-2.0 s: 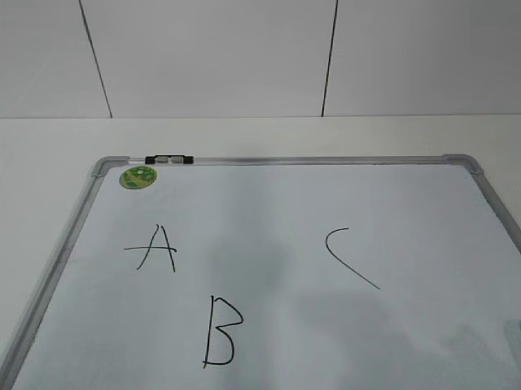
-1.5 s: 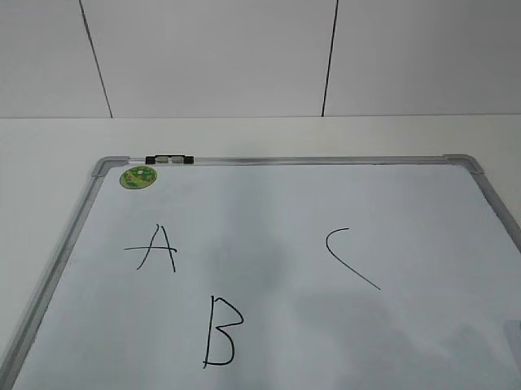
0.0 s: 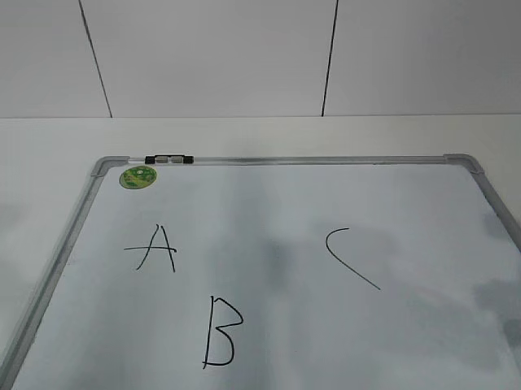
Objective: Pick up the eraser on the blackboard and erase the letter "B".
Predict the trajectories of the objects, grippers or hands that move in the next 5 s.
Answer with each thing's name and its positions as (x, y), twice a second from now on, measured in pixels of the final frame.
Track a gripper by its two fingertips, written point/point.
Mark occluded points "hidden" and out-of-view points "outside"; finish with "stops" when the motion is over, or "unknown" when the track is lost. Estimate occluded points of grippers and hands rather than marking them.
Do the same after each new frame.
left gripper: outside outside (1, 206)/(25, 207) (34, 208)/(55, 208) (68, 209)/(85, 210) (71, 208)/(85, 209) (75, 208)/(84, 208) stops

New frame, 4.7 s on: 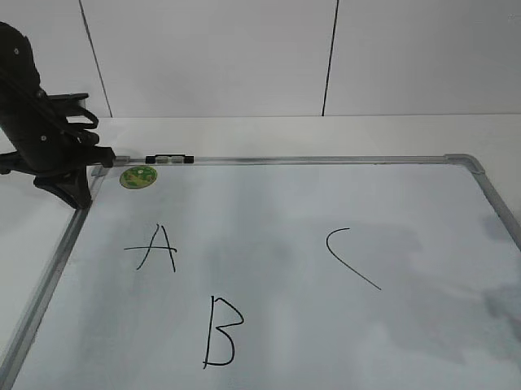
white board eraser: hidden hidden hidden hidden hidden hidden hidden hidden (483, 322) (380, 318) (290, 316)
right gripper: outside outside outside outside outside outside outside outside (458, 326)/(490, 310) (349, 323)/(395, 301) (254, 322)/(311, 295)

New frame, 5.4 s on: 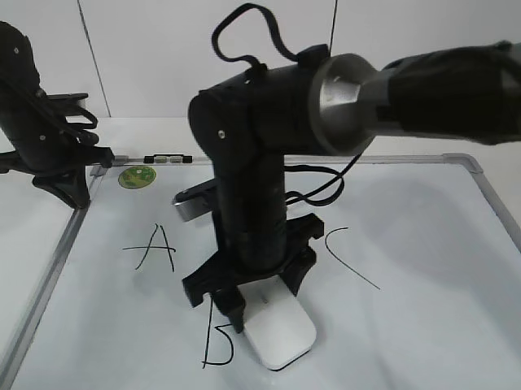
white board eraser: (274, 321) (207, 384) (211, 378) (221, 364) (231, 351) (209, 377) (240, 338) (277, 280) (301, 204) (381, 156) (440, 198)
right gripper: (239, 331)/(294, 298) (164, 388)/(223, 358) (170, 384)/(229, 352) (182, 377)/(238, 338) (194, 371)/(248, 325) (168, 386)/(226, 352) (203, 356)/(257, 313) (242, 289)/(296, 260) (263, 209)/(323, 186) (346, 158)/(408, 146) (413, 200)/(460, 188)

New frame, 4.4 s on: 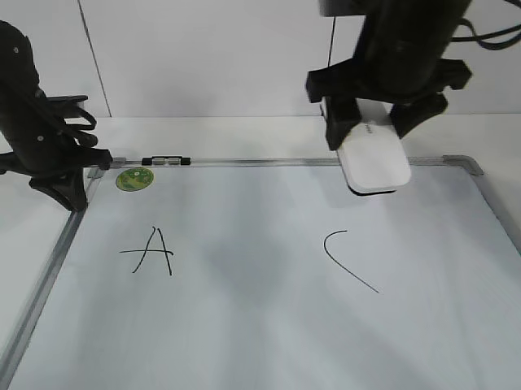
white board eraser: (370, 148) (428, 190) (487, 231) (509, 247) (507, 246) (503, 250) (502, 252) stops
right gripper: (333, 149)/(398, 138) (400, 191)/(449, 179) (467, 233)/(501, 221) (491, 250)/(519, 237) (486, 250)/(519, 236) (482, 254)/(519, 240) (481, 256)/(519, 242) (481, 256)/(519, 242) (481, 256)/(519, 243) (481, 232)/(519, 219) (481, 190)/(519, 180)

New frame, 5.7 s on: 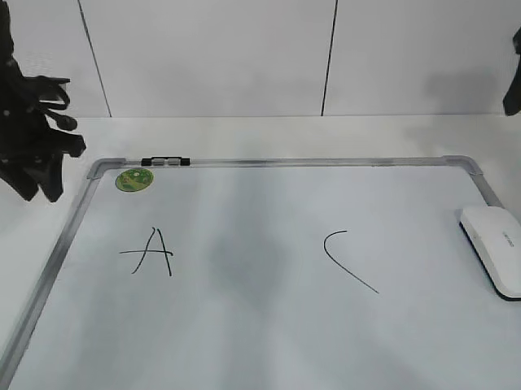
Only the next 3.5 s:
left gripper: (28, 200)/(54, 202) (1, 148)/(22, 148) outside outside outside outside outside outside

